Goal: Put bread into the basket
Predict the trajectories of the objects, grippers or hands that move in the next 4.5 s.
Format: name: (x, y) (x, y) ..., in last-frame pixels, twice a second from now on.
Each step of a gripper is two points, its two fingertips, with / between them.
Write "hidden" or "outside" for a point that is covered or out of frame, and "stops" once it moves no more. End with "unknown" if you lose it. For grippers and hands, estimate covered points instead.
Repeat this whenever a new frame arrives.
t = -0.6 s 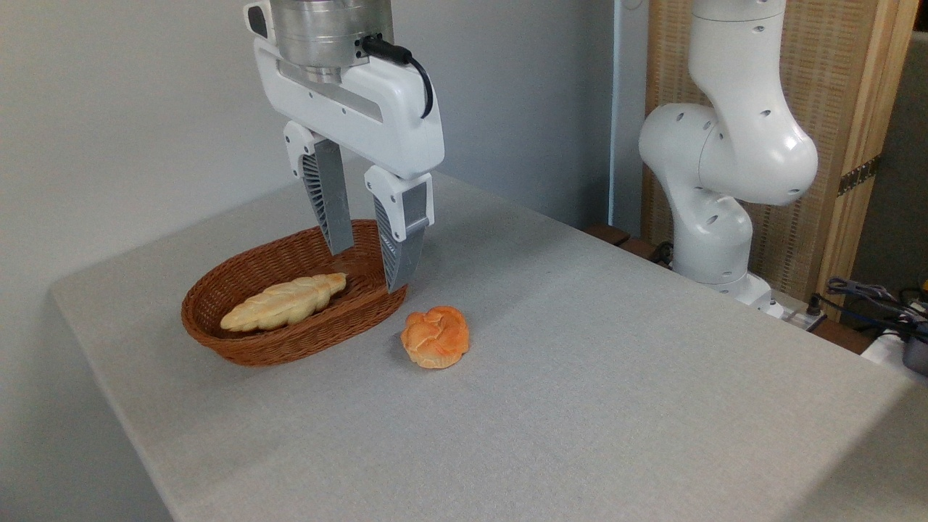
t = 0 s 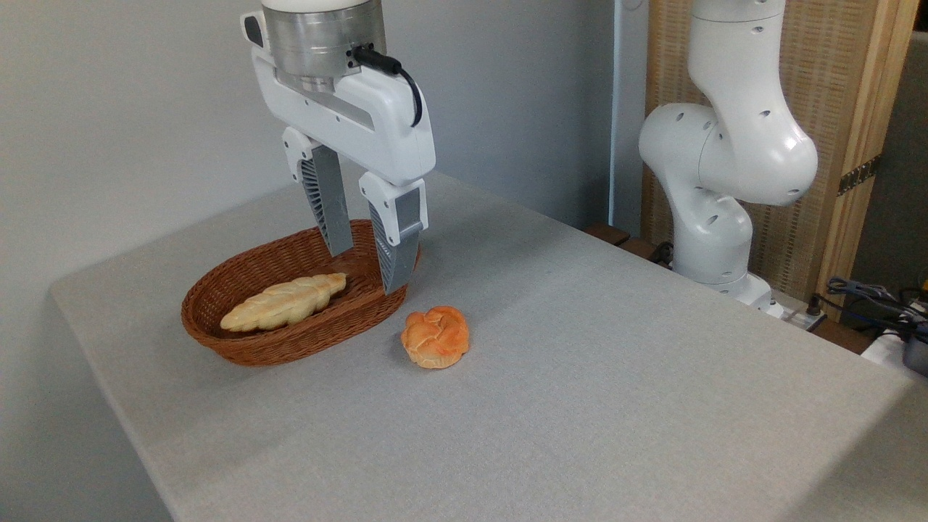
round orange bread roll: (435, 336) (435, 337) (435, 337) (435, 338) (429, 325) (401, 272) (368, 258) (360, 282) stops
robot gripper: (339, 252)/(393, 290) (368, 276)/(411, 314) (396, 300)/(429, 338) (421, 322)/(443, 355) (426, 322)/(435, 335) (398, 268)/(406, 281) (359, 239)/(374, 257) (337, 235)/(365, 264) (316, 230)/(357, 263) (327, 236)/(376, 271)

